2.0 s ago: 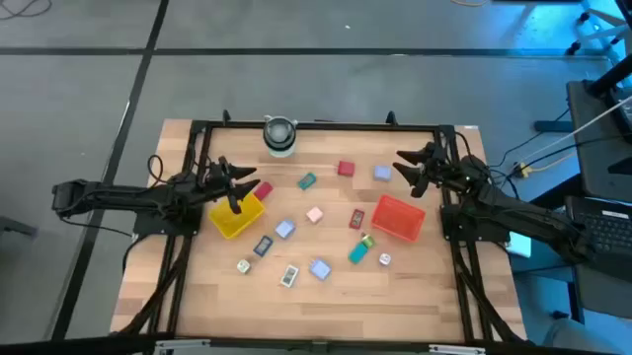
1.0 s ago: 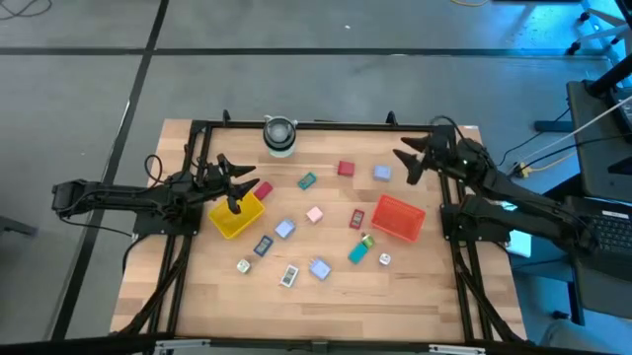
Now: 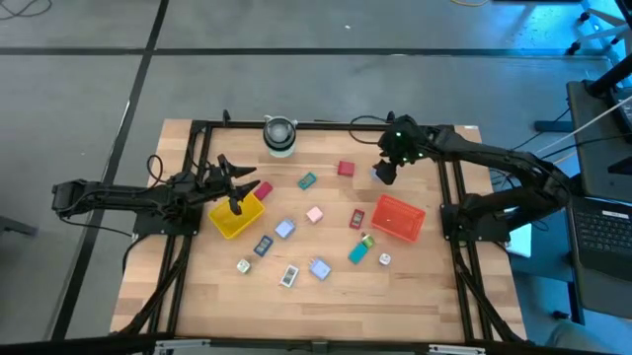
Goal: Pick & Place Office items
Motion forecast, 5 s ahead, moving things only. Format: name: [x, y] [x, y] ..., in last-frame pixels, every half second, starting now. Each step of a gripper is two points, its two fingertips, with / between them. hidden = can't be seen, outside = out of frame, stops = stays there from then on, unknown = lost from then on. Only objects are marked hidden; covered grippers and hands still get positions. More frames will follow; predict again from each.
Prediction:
lavender charger block: [382, 173] [382, 173] [382, 173] [382, 173] [382, 173] hidden hidden [406, 144] [401, 166] [394, 186] [394, 194]
robot's right gripper: [373, 167]/[380, 156] [382, 182]/[389, 170] [384, 181]/[390, 165] [374, 180]/[380, 165] [376, 183]/[380, 168] [376, 181]/[380, 171] [366, 164]/[371, 154] [389, 140]/[397, 131] [391, 174]/[396, 165] [386, 190]/[390, 180] [387, 200]/[390, 190]

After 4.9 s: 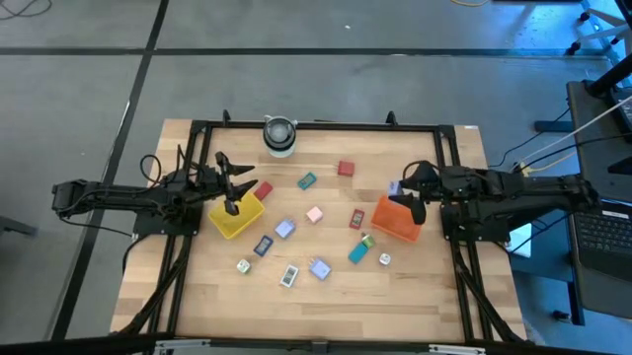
lavender charger block: [396, 190] [390, 206] [388, 214] hidden hidden hidden [389, 223] stops
robot's left gripper: [256, 168]/[259, 180] [256, 168]/[259, 180] [256, 168]/[259, 180] [256, 168]/[259, 180] [256, 168]/[259, 180] [256, 168]/[259, 180] [256, 170]/[258, 182] [261, 167]/[263, 179] [269, 170]/[271, 181] stops
robot's right gripper: [389, 197]/[392, 186] [381, 212]/[385, 203] [385, 222]/[390, 213] [385, 226]/[391, 216] [383, 228]/[391, 216] [382, 216]/[390, 204] [386, 195]/[393, 183] [389, 215]/[389, 203] [389, 218]/[389, 205] [385, 205]/[391, 191] [367, 234]/[364, 218]

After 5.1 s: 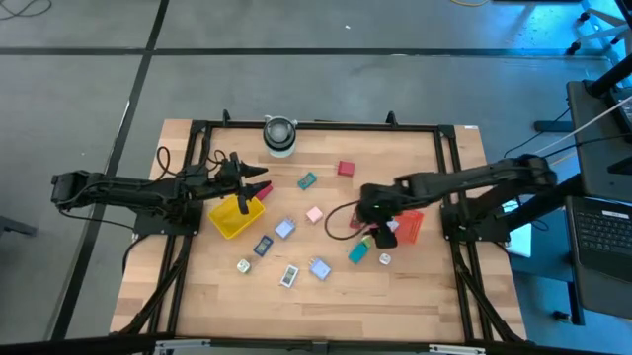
red eraser with label: [357, 219] [357, 219] [357, 219] [357, 219] hidden hidden hidden hidden hidden [335, 157] [344, 165]
robot's right gripper: [364, 235]/[360, 220] [360, 222]/[354, 208] [361, 221]/[354, 208] [358, 224]/[351, 211] [361, 224]/[349, 211] [362, 228]/[350, 215] [361, 230]/[351, 218] [359, 227]/[353, 220] [327, 216]/[323, 207] [319, 170]/[321, 160] [353, 158]/[357, 148]

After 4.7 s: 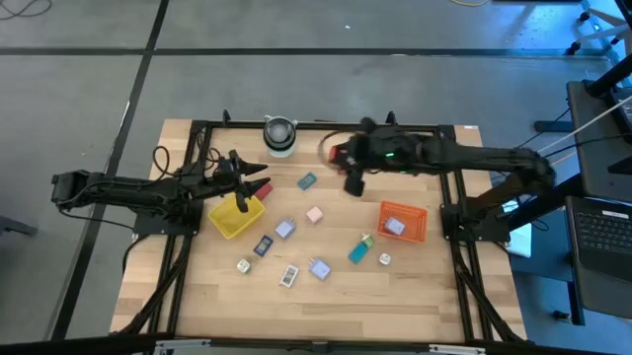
red eraser with label: [335, 157] [350, 170] [362, 183] [358, 188] [355, 191] [354, 193] [354, 194] [352, 195] [348, 195] stops
robot's left gripper: [268, 167]/[271, 178] [275, 166]/[277, 177] [303, 170]/[304, 182] [321, 170]/[322, 186] [342, 184]/[342, 200] [351, 188]/[350, 205] [350, 185]/[350, 203] [350, 187]/[350, 205] [350, 184]/[351, 203] [350, 190]/[350, 203] [350, 192]/[350, 204]
robot's right gripper: [331, 160]/[334, 149] [359, 169]/[362, 158] [359, 185]/[360, 175] [356, 189]/[357, 179] [352, 193]/[352, 183] [350, 195]/[350, 184] [351, 198]/[350, 187] [351, 198]/[350, 187] [344, 200]/[343, 189] stops

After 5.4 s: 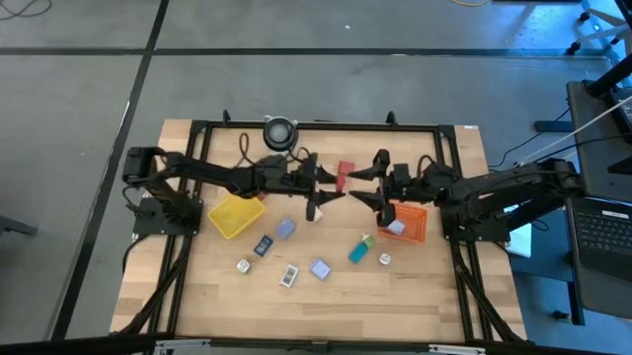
red eraser with label: [340, 184] [286, 162] [244, 164] [242, 179] [240, 193] [239, 202] [242, 205] [246, 210] [249, 214] stops
robot's left gripper: [344, 181]/[344, 193] [280, 152]/[283, 162] [251, 165]/[253, 176] [250, 179]/[252, 187] [242, 200]/[246, 204] [238, 211]/[245, 213] [237, 210]/[245, 213] [243, 210]/[252, 214] [255, 204]/[263, 209] [253, 148]/[261, 159] [264, 162]/[269, 172]
robot's right gripper: [349, 190]/[349, 173] [364, 183]/[366, 168] [396, 183]/[397, 168] [394, 201]/[396, 188] [393, 205]/[393, 192] [393, 206]/[392, 192] [394, 207]/[392, 194] [394, 207]/[392, 194] [394, 208]/[392, 195] [396, 193]/[397, 181] [400, 191]/[403, 179]

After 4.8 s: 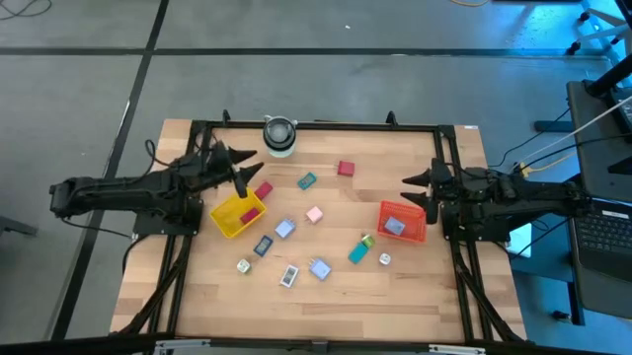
lavender plug adapter: [285, 229] [285, 229] [285, 229] [285, 229] [285, 229] [285, 229] [285, 229] [285, 229] [286, 229] [289, 228] [314, 216]
robot's left gripper: [258, 153]/[264, 164] [272, 167]/[276, 178] [276, 192]/[281, 201] [277, 207]/[287, 216] [276, 220]/[286, 230] [280, 217]/[290, 227] [279, 224]/[290, 235] [281, 223]/[291, 235] [282, 223]/[291, 234] [281, 225]/[289, 234] [313, 211]/[317, 220]

